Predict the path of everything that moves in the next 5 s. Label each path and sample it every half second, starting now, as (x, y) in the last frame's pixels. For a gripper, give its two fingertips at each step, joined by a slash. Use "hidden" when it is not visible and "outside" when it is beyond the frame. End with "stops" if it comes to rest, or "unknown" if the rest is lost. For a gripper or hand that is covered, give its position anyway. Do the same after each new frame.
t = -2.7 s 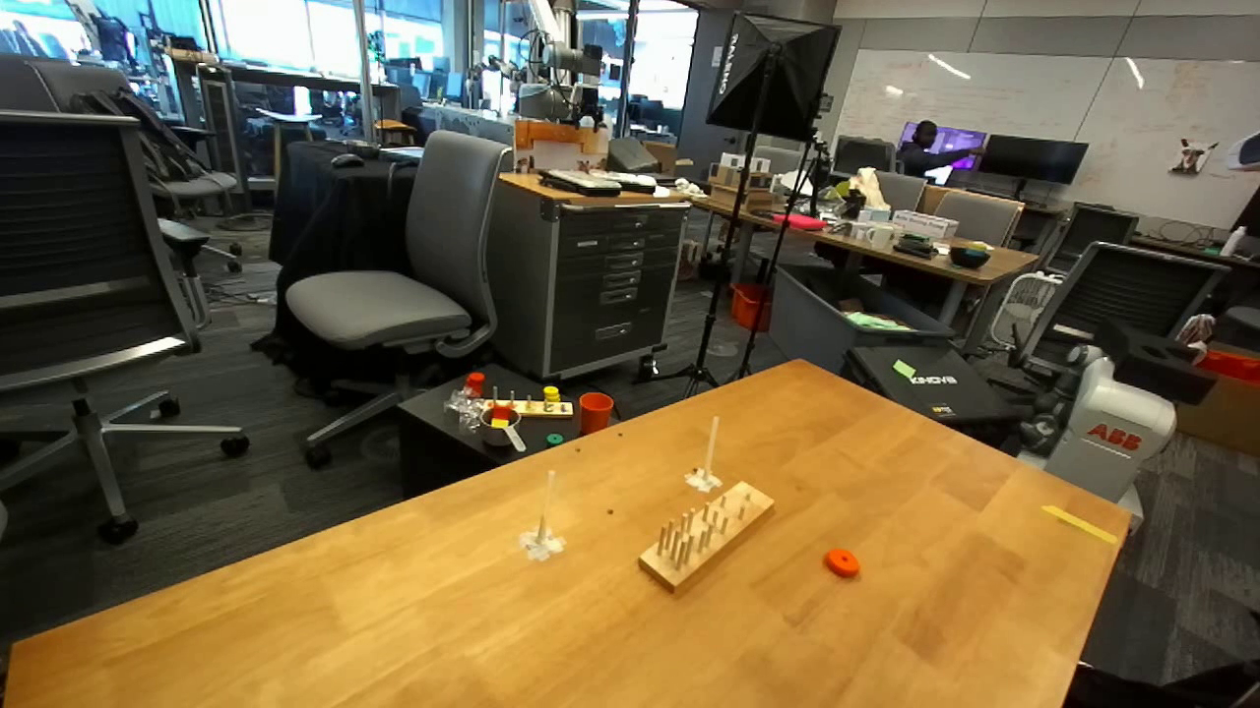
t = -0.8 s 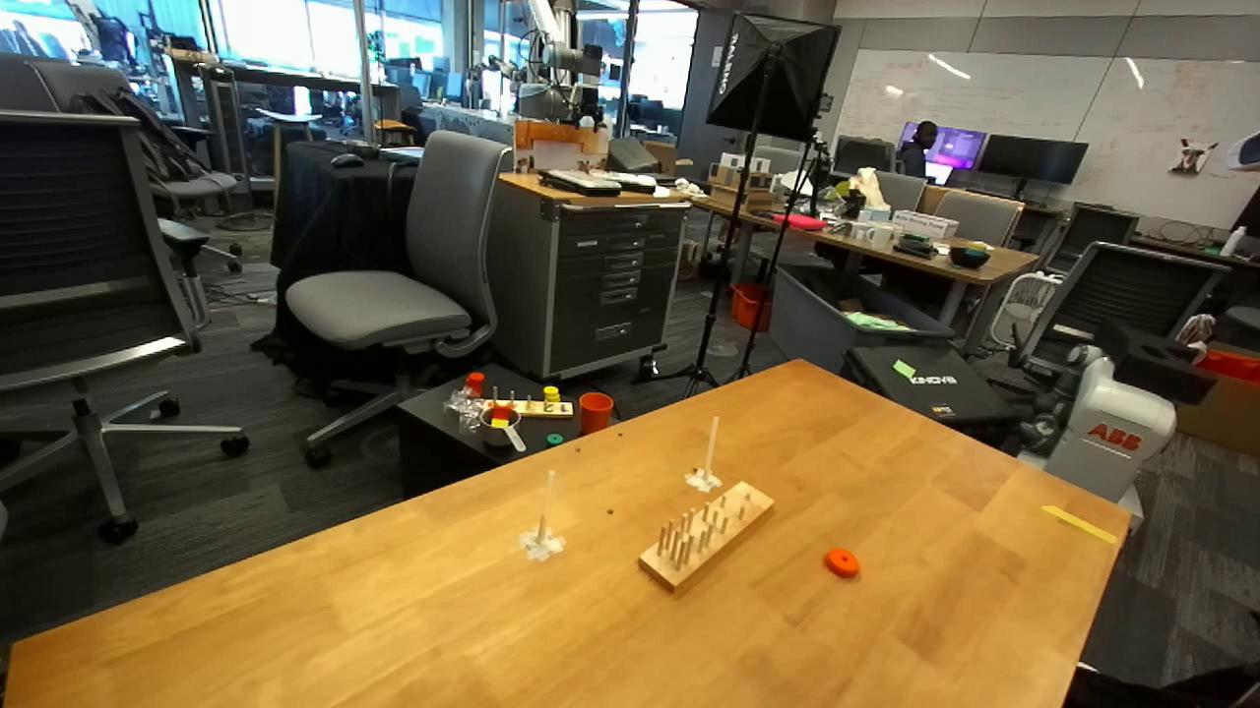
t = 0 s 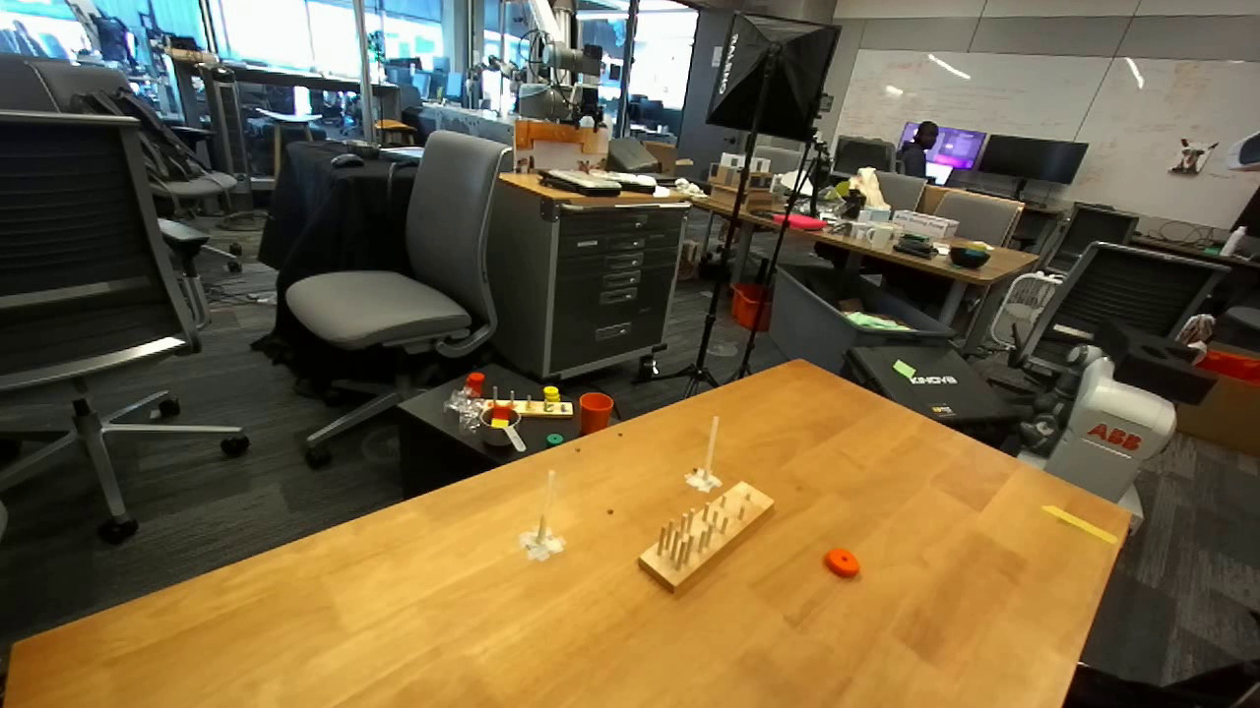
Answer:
gripper: outside outside outside outside outside outside (1181, 337)/(1165, 349) (1015, 341)/(977, 353) (919, 405)/(879, 423) (881, 459)/(842, 483) (877, 497)/(837, 525)

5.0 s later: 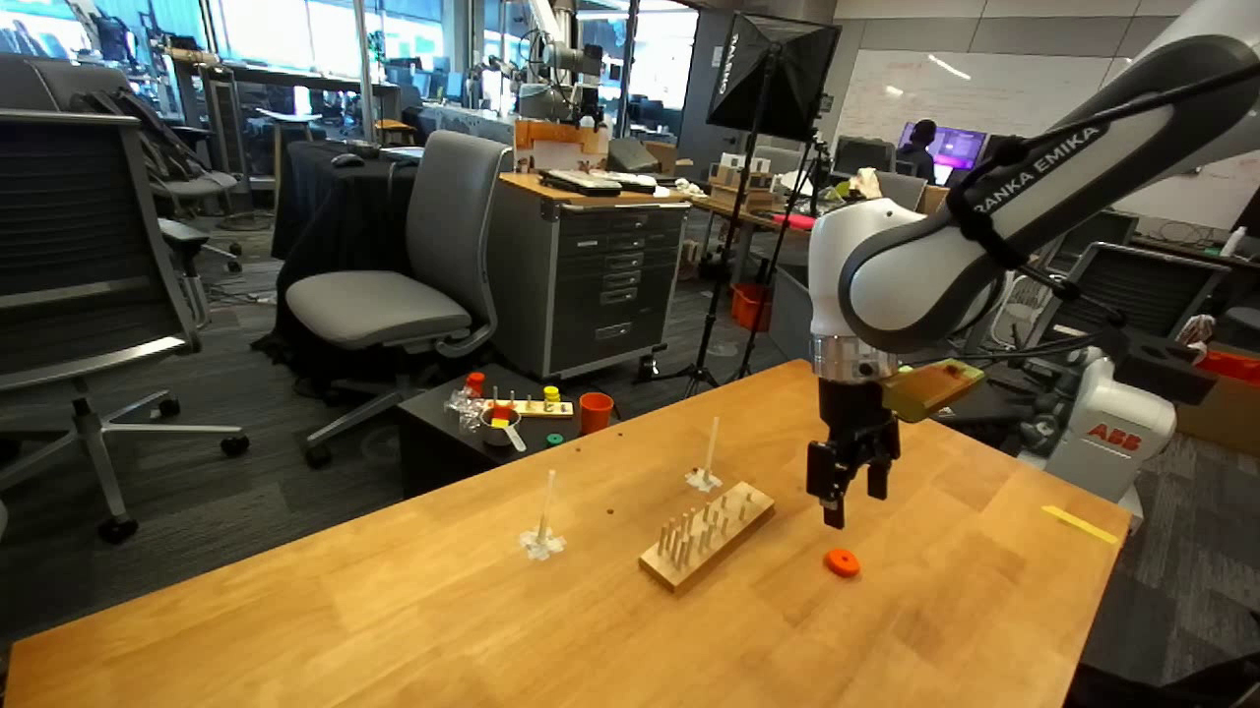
gripper: (877, 497)/(837, 525) (880, 524)/(842, 555) (877, 521)/(838, 551) (870, 528)/(831, 557) (843, 542)/(800, 567) (844, 558)/(798, 579) (862, 570)/(813, 588) (882, 568)/(835, 586) (885, 558)/(841, 581) (861, 566)/(841, 580) (861, 560)/(843, 574)

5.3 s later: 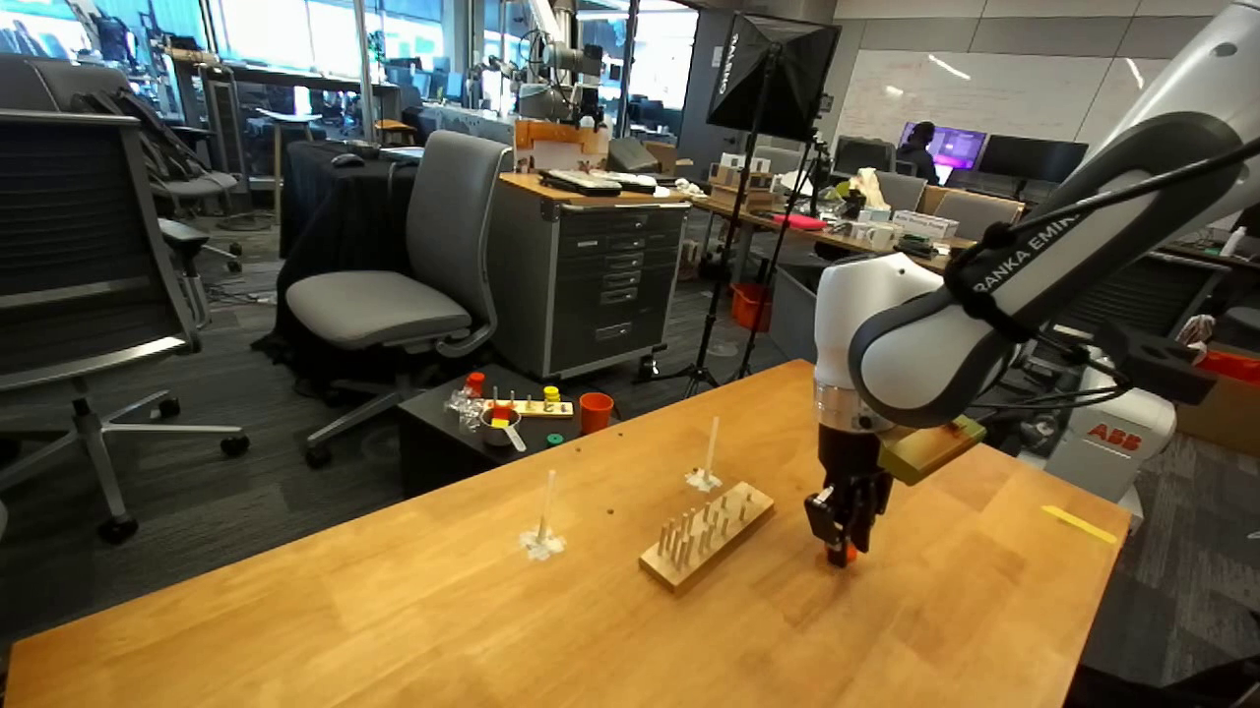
orange ring disc: (841, 551) (817, 505) (784, 483) (751, 491) (740, 502) (739, 503) (743, 503) (746, 503) (745, 504) (739, 505) (733, 505)
gripper: (859, 550)/(840, 564) (833, 503)/(814, 515) (801, 482)/(781, 492) (766, 492)/(746, 502) (758, 504)/(737, 514) (756, 505)/(735, 514) (763, 505)/(742, 514) (767, 506)/(745, 514) (763, 505)/(742, 514) (756, 507)/(734, 516) (751, 508)/(729, 517)

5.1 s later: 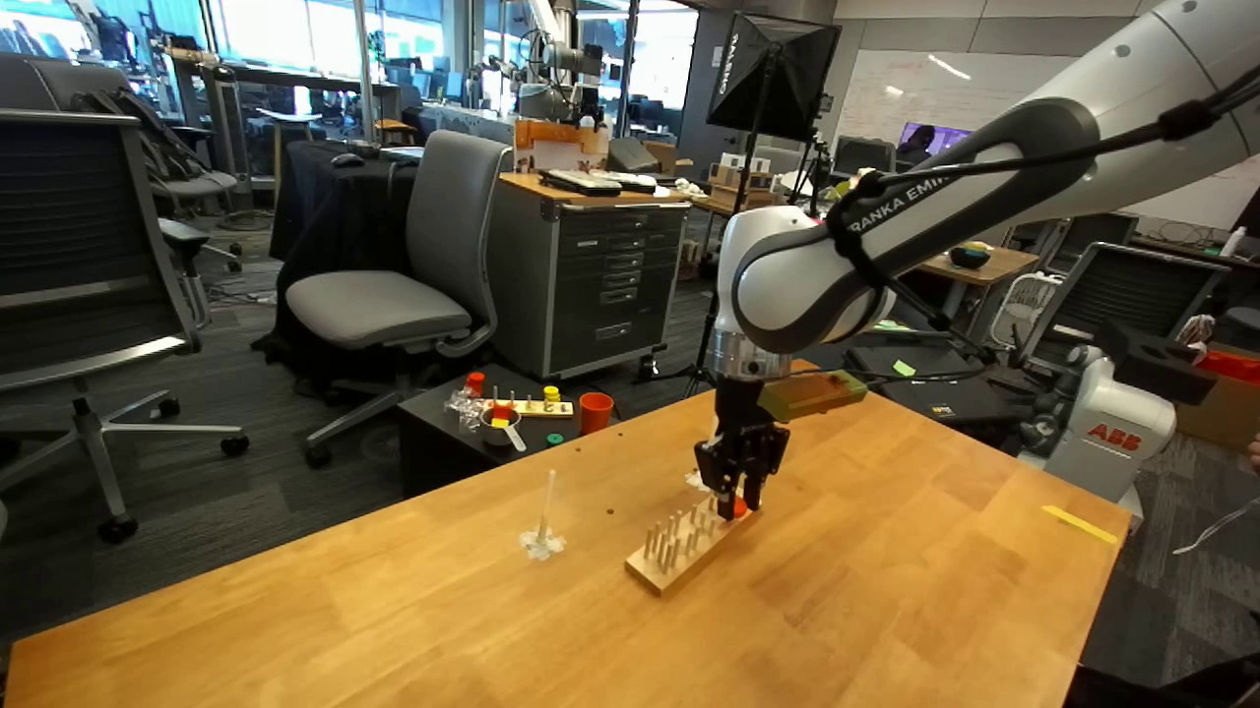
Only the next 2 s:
gripper: (750, 508)/(729, 517) (752, 511)/(730, 520) (755, 520)/(730, 530) (758, 480)/(709, 498) (770, 376)/(723, 397)

